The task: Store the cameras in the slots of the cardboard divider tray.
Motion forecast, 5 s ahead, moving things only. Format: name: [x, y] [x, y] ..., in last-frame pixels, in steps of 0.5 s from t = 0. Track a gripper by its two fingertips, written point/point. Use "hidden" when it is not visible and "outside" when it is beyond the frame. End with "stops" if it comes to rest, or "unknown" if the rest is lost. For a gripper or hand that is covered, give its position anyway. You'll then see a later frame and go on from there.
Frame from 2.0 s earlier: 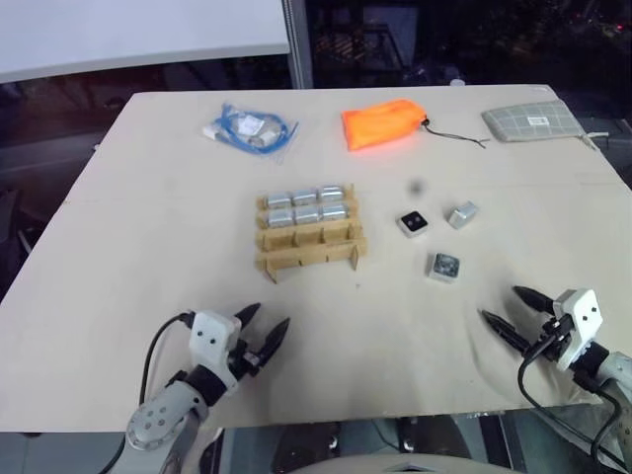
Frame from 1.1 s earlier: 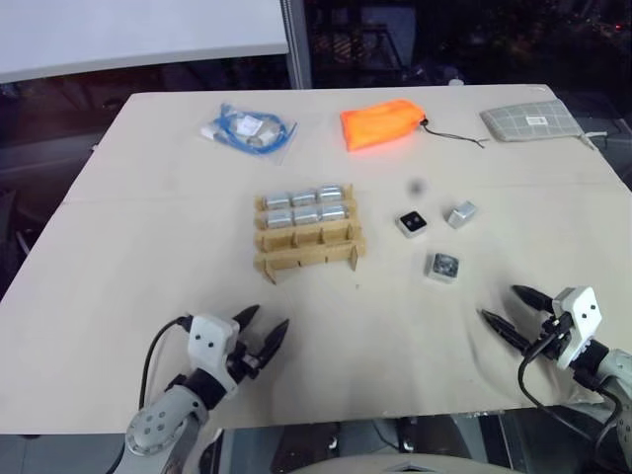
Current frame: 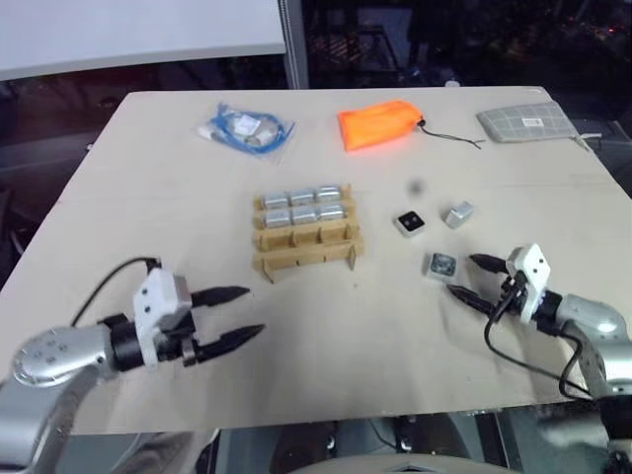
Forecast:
small silver camera with grey face: [441, 268] [436, 266] [436, 264] [391, 249] [334, 259] [323, 265] [324, 268] [302, 236] [268, 215] [264, 217] [274, 224]
left gripper: [250, 289]/[266, 326] [239, 286]/[249, 328] [240, 280]/[251, 322] [281, 251]/[298, 280] [305, 252]/[318, 274] [312, 252]/[317, 264] [310, 255]/[317, 266] [290, 224]/[298, 237] [254, 204]/[264, 215] [252, 206]/[261, 217] [261, 212]/[271, 225]
right gripper: [468, 257]/[445, 285] [445, 250]/[432, 283] [442, 258]/[432, 278] [398, 237]/[389, 267] [338, 238]/[338, 274] [324, 243]/[330, 279] [322, 239]/[331, 283] [387, 230]/[381, 287] [437, 244]/[435, 298] [454, 226]/[446, 282] [461, 222]/[450, 277]

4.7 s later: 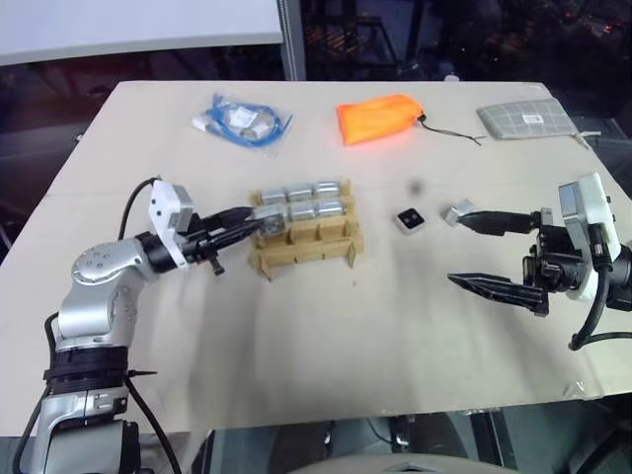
small silver camera with grey face: [271, 220] [277, 226] [281, 231] [280, 233] [279, 235] [278, 237] [273, 238] stops
small silver camera with black face: [410, 221] [411, 222] [413, 222] [411, 222] [410, 221] [410, 220] [405, 220] [401, 219] [386, 216] [336, 218] [316, 230]
left gripper: [257, 208]/[267, 221] [263, 215]/[274, 228] [268, 220]/[279, 234] [258, 220]/[267, 248] [248, 220]/[254, 262] [241, 224]/[243, 278] [239, 228]/[240, 284] [241, 227]/[243, 282] [257, 216]/[264, 265] [294, 210]/[308, 243] [306, 209]/[319, 237]
right gripper: [456, 219]/[446, 276] [463, 223]/[452, 278] [469, 225]/[456, 277] [456, 227]/[438, 271] [442, 229]/[420, 264] [427, 233]/[399, 258] [417, 223]/[395, 240] [410, 217]/[392, 229] [394, 210]/[379, 228] [343, 200]/[339, 234] [322, 212]/[323, 248]

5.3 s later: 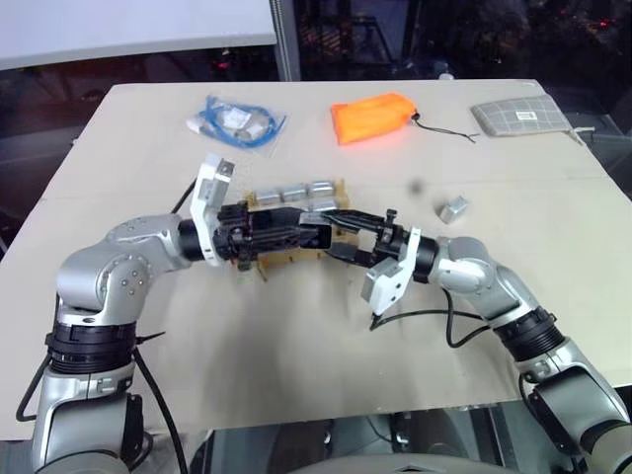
small silver camera with black face: [315, 231] [319, 231] [315, 210] [311, 223] [309, 226] [308, 226] [305, 226] [296, 228] [293, 229] stops
small silver camera: [453, 209] [454, 209] [459, 212] [462, 212] [461, 212] [459, 211] [457, 210] [449, 207] [446, 206] [424, 204] [402, 202]
left gripper: [307, 212]/[319, 233] [308, 214]/[323, 230] [305, 199]/[319, 211] [302, 211]/[316, 226] [299, 207]/[314, 230] [296, 198]/[311, 231] [279, 206]/[284, 254] [268, 226]/[269, 278] [254, 241]/[259, 293] [248, 238]/[255, 291] [242, 235]/[250, 288]
right gripper: [321, 213]/[323, 250] [329, 204]/[323, 259] [464, 253]/[441, 294] [500, 250]/[480, 294] [504, 246]/[481, 287] [508, 240]/[482, 278] [497, 209]/[463, 232] [488, 195]/[477, 237] [455, 181]/[460, 223] [429, 185]/[434, 217] [404, 189]/[409, 210]

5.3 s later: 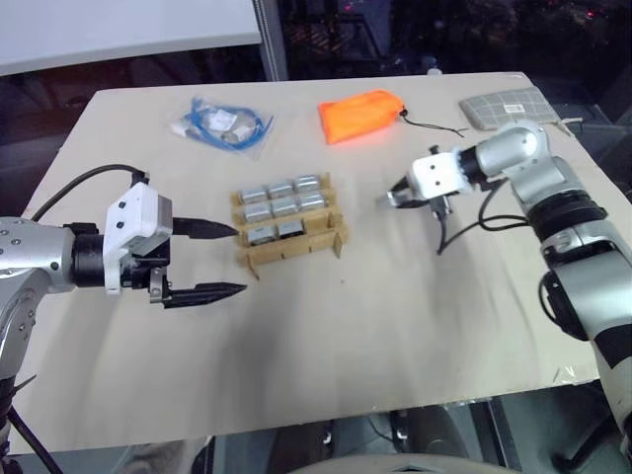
small silver camera: [389, 200] [338, 201] [310, 204] [310, 213] [316, 221] stops
left gripper: [239, 233]/[248, 286] [226, 223]/[238, 276] [215, 217]/[229, 269] [206, 217]/[221, 268] [206, 218]/[221, 268] [208, 218]/[222, 269] [212, 217]/[226, 269] [215, 217]/[229, 268] stops
right gripper: [388, 192]/[393, 206] [344, 192]/[343, 210] [320, 197]/[315, 216] [319, 202]/[314, 224] [323, 190]/[320, 230] [318, 184]/[322, 233] [313, 184]/[323, 233] [315, 186]/[326, 233] [318, 200]/[327, 233] [320, 213]/[326, 231] [318, 208]/[323, 228]

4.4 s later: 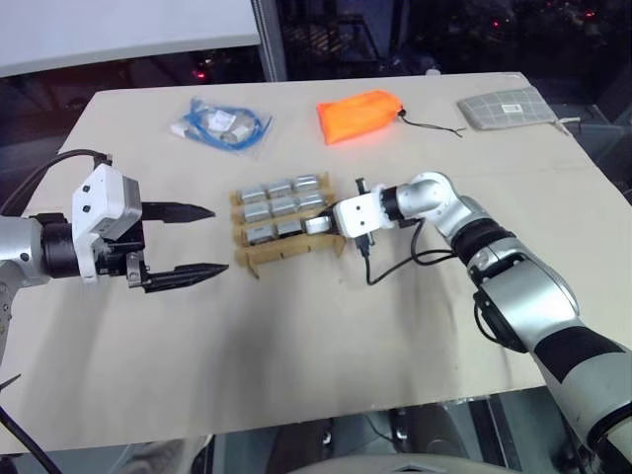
small silver camera with grey face: [260, 236] [260, 236] [261, 236] [263, 234] [263, 234] [263, 234] [263, 234] [261, 235] [265, 234] [271, 233] [275, 232]
small silver camera with black face: [288, 229] [288, 230] [289, 229] [292, 226] [291, 226] [291, 226] [290, 226] [290, 226] [293, 226] [300, 225] [302, 224]
small silver camera: [318, 223] [316, 221] [317, 219] [321, 218] [320, 218] [320, 217] [317, 212] [316, 216] [319, 218] [326, 218] [330, 218]
cardboard divider tray: [287, 223] [287, 224] [287, 223] [287, 220] [286, 219] [286, 219] [285, 219] [285, 220] [290, 220] [296, 219] [300, 218]
left gripper: [216, 214]/[230, 266] [219, 217]/[233, 267] [220, 217]/[234, 268] [220, 216]/[235, 267] [224, 212]/[237, 263] [227, 211]/[239, 263] [227, 211]/[239, 264] [223, 215]/[236, 266] [225, 222]/[239, 273] [231, 233]/[245, 281] [231, 249]/[250, 289]
right gripper: [320, 214]/[327, 232] [319, 209]/[324, 229] [317, 202]/[321, 228] [314, 190]/[320, 231] [313, 183]/[323, 229] [314, 189]/[327, 229] [320, 201]/[329, 219] [318, 204]/[325, 223] [339, 194]/[342, 221] [376, 174]/[371, 216] [426, 205]/[414, 247]

